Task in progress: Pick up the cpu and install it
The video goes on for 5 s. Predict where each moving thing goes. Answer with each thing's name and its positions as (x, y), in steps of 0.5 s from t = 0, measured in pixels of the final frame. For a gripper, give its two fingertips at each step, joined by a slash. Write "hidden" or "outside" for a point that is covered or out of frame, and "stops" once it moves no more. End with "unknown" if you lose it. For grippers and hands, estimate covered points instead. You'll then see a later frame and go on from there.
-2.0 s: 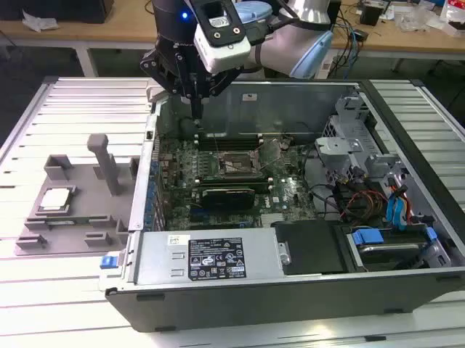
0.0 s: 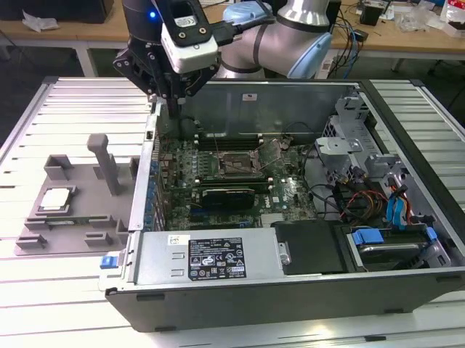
gripper: (178, 119)/(177, 119) (171, 119)/(170, 119) (162, 119)/(161, 119) (150, 119)/(150, 119) (140, 119)/(140, 119) (132, 120)/(131, 120) (126, 120)/(126, 120) (118, 120)/(118, 120) (109, 123)/(108, 123) (101, 124)/(100, 124) (91, 126)/(90, 126)

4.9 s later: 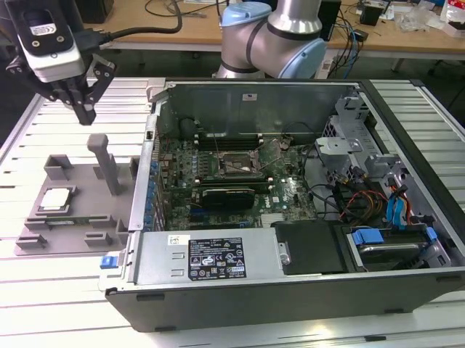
gripper: (93, 126)/(92, 126) (84, 128)/(84, 128) (78, 131)/(78, 131) (72, 135)/(72, 135) (62, 140)/(61, 140) (58, 143)/(57, 143) (61, 149)/(60, 149) (61, 154)/(61, 154) stops

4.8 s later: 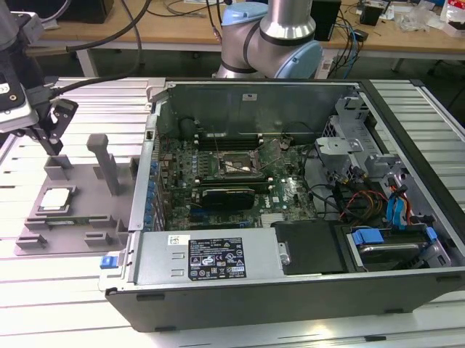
gripper: (61, 155)/(61, 155) (61, 156)/(60, 156) (60, 158)/(59, 158) (56, 162)/(56, 162) (54, 165)/(54, 165) (53, 168)/(52, 168) (51, 170)/(51, 170) (51, 173)/(51, 173) (52, 175)/(52, 175) (53, 179)/(52, 179) (53, 182)/(52, 182)

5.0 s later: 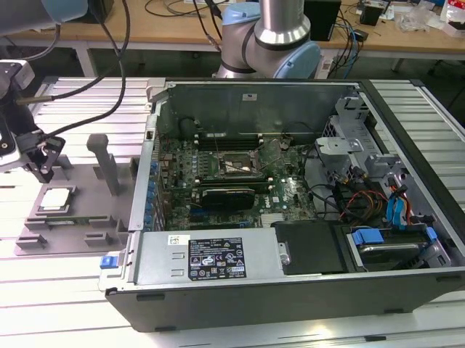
gripper: (53, 182)/(52, 182) (53, 187)/(53, 187) (54, 192)/(54, 192) (56, 196)/(56, 196) (56, 197)/(56, 197) (65, 196)/(47, 196) (71, 197)/(41, 196) (74, 201)/(44, 201) stops

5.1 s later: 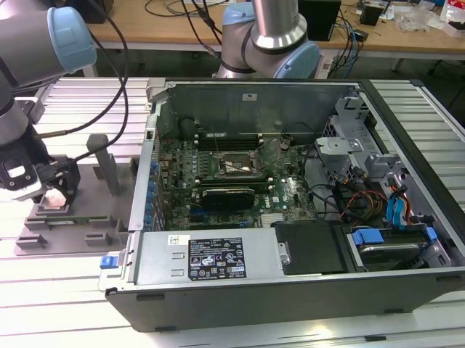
square silver CPU: (55, 198) (55, 198) (55, 198) (55, 198) (55, 198) (55, 198) (55, 198) (54, 196) (50, 192) (46, 186) (42, 181)
gripper: (76, 200)/(46, 201) (76, 201)/(47, 202) (76, 201)/(47, 202) (76, 201)/(47, 202) (76, 201)/(47, 202) (74, 202)/(50, 203) (74, 202)/(50, 203) (73, 200)/(49, 201) (71, 197)/(46, 197) (66, 190)/(41, 191) (62, 184)/(37, 184)

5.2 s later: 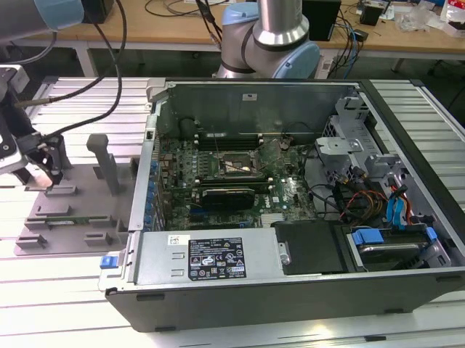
square silver CPU: (40, 179) (36, 174) (32, 169) (28, 164) (24, 159) (20, 153) (16, 148) (12, 142) (9, 138) (7, 134) (8, 134)
gripper: (61, 182)/(35, 183) (60, 179)/(33, 180) (57, 176)/(31, 177) (54, 171)/(27, 172) (49, 164)/(22, 164) (47, 160)/(19, 161) (43, 153)/(14, 154) (39, 147)/(9, 148) (37, 144)/(6, 144) (34, 140)/(4, 141) (35, 140)/(4, 140)

